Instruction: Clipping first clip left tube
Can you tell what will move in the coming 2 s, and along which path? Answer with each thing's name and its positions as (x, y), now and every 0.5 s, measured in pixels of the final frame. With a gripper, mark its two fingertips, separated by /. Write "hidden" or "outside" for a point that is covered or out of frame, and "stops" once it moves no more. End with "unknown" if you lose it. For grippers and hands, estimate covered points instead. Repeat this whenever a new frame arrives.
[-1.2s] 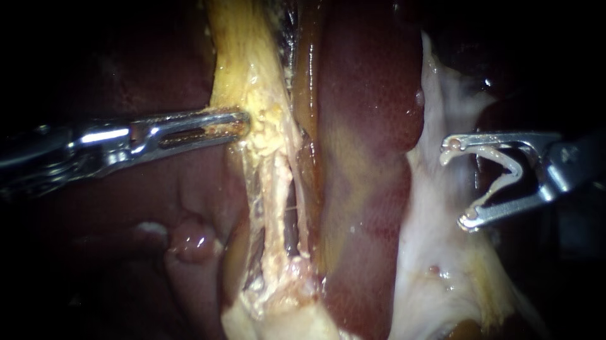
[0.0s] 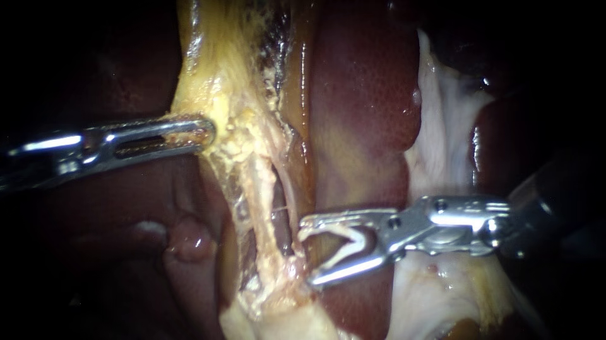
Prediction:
white surgical clip: (331, 247) (307, 248) (283, 248) (270, 264) (261, 278)
right gripper: (301, 222)/(311, 282) (280, 223)/(283, 282) (258, 225)/(255, 281) (244, 242)/(248, 298) (232, 261)/(242, 311)

